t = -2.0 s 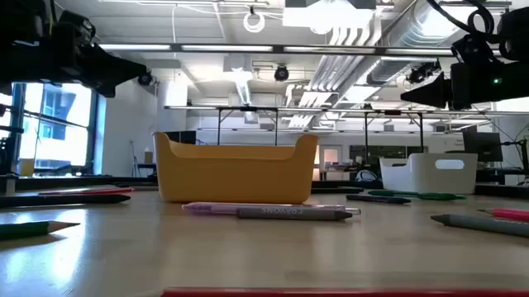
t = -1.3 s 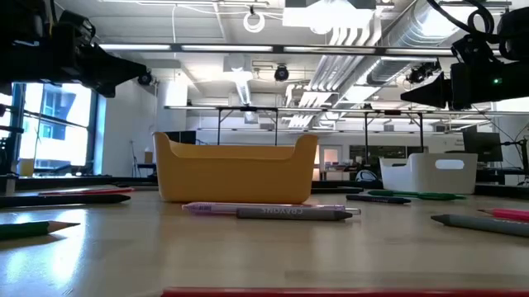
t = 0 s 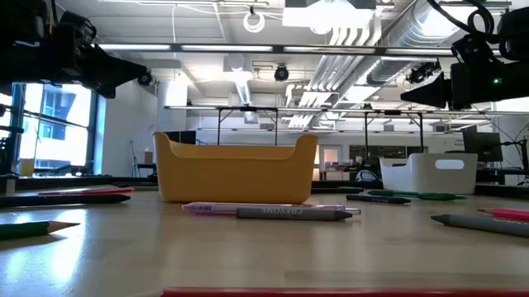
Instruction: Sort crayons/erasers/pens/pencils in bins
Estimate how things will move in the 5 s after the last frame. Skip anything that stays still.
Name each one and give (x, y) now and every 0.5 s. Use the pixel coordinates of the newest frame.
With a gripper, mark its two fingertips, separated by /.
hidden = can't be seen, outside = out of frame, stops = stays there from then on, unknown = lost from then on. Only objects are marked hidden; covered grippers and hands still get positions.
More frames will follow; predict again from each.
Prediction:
robot's left gripper: (145, 69)/(145, 69) (145, 69)/(145, 69) (145, 68)/(145, 68) (145, 63)/(145, 63) (134, 9)/(134, 9) (163, 16)/(163, 16) (195, 45)/(195, 45) (200, 75)/(200, 75) (186, 105)/(186, 105) (174, 133)/(174, 133) (171, 156)/(171, 156)

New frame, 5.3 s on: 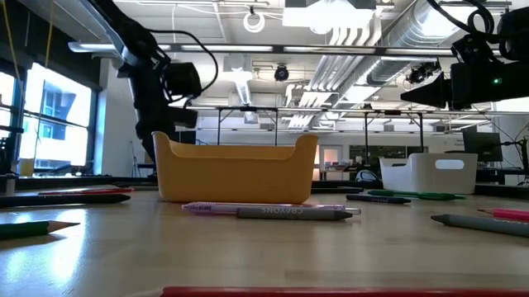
gray crayon: (150, 188) (150, 188) (150, 188) (152, 185) (183, 155) (221, 118) hidden hidden hidden hidden hidden
robot's left gripper: (167, 174)/(167, 175) (166, 187)/(166, 189) (162, 190)/(162, 190) (157, 183)/(156, 183) (175, 147)/(175, 147) (230, 99)/(231, 99) (259, 136)/(259, 136) (258, 163)/(258, 163) (253, 163)/(255, 164) (258, 118)/(258, 118) (245, 86)/(245, 86)

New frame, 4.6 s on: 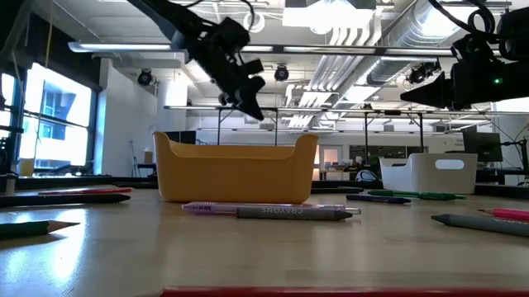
robot's left gripper: (259, 110)/(259, 110) (239, 80)/(240, 80) (210, 68)/(210, 68) stops
robot's right gripper: (400, 100)/(400, 100) (400, 100)/(400, 100) (400, 81)/(400, 81) (400, 63)/(400, 63) (386, 99)/(386, 99) (404, 108)/(404, 108) (471, 135)/(473, 141) outside outside outside outside

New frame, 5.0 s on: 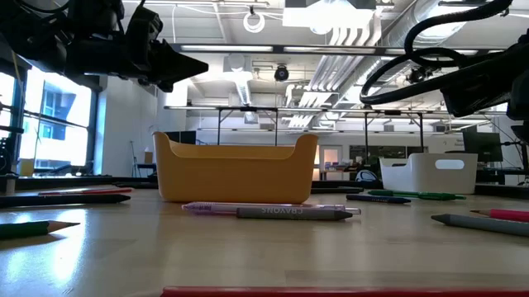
pink pencil: (507, 215) (505, 215) (505, 215) (506, 215) (505, 215) (472, 168) (392, 146) (301, 133) (229, 123) hidden hidden
robot's left gripper: (208, 66)/(208, 66) (208, 67)/(208, 66) (208, 68)/(208, 68) (208, 70)/(208, 70) (208, 66)/(208, 66) (208, 66)/(208, 66) (208, 68)/(208, 68) (207, 74)/(207, 73) (201, 78)/(201, 78) stops
robot's right gripper: outside (524, 159)/(523, 161) outside outside outside (471, 162)/(471, 162) (335, 112)/(336, 114) (238, 61)/(239, 62) (216, 125)/(216, 126) (208, 141)/(210, 142) (211, 137)/(214, 139)

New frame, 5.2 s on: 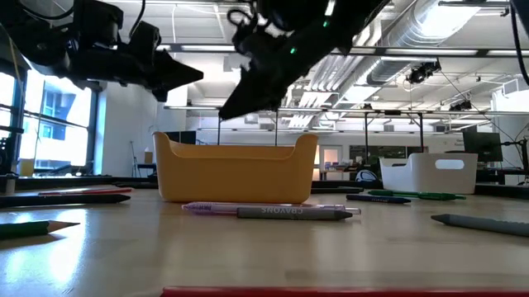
robot's left gripper: (202, 72)/(202, 72) (203, 69)/(203, 69) (208, 59)/(208, 59) (135, 85)/(134, 84) (66, 152)/(55, 149) (29, 193)/(17, 196) (1, 217)/outside outside outside (29, 160)/(20, 159) (77, 27)/(66, 18)
robot's right gripper: (224, 114)/(224, 115) (254, 65)/(254, 65) (321, 35)/(321, 35) (326, 40)/(326, 40) (326, 40)/(326, 40) (328, 36)/(328, 36) (329, 35)/(329, 35) (329, 34)/(329, 34) (331, 31)/(331, 31) (286, 52)/(284, 58) outside

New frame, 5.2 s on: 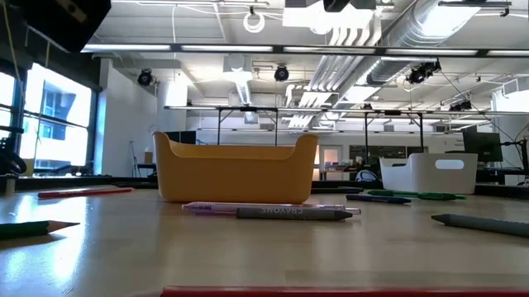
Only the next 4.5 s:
black pen: hidden hidden hidden hidden hidden (334, 54) (387, 119) (400, 142) hidden hidden
robot's left gripper: outside outside outside outside outside (215, 47)/(215, 45) (221, 55)/(221, 55) stops
robot's right gripper: outside outside outside outside outside (334, 42)/(335, 42) (383, 113)/(384, 112) (400, 157)/(401, 157) (402, 169)/(405, 167) (400, 154)/(406, 150)

